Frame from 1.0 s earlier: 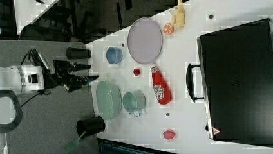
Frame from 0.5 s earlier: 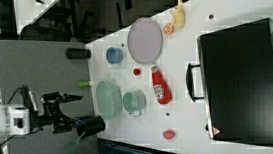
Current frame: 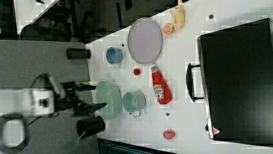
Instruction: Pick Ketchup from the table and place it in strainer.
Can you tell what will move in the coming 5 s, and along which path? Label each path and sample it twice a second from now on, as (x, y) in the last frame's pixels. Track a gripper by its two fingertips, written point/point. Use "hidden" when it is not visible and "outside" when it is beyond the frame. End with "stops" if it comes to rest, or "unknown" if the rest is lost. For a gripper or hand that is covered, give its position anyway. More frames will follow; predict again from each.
red ketchup bottle: (161, 86) (161, 86) (161, 86) (161, 86) (161, 86) (158, 86) (135, 89) (112, 93) (94, 96) (93, 99) (95, 102)
black two-finger gripper: (96, 88)/(107, 104) (120, 86)/(128, 94) (142, 85)/(149, 85) (152, 87)/(160, 87) (160, 89)/(168, 89) (160, 90)/(167, 90) (137, 94)/(144, 95) (114, 99)/(121, 99) (96, 101)/(103, 101) (95, 104)/(100, 104) (96, 107)/(101, 107)

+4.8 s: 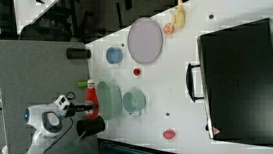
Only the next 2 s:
red ketchup bottle: (92, 101) (101, 103) (106, 104) stops
black two-finger gripper: (93, 106)/(99, 106) (100, 108)/(105, 108) (97, 106)/(103, 107) (80, 97)/(89, 102) (71, 93)/(81, 99)

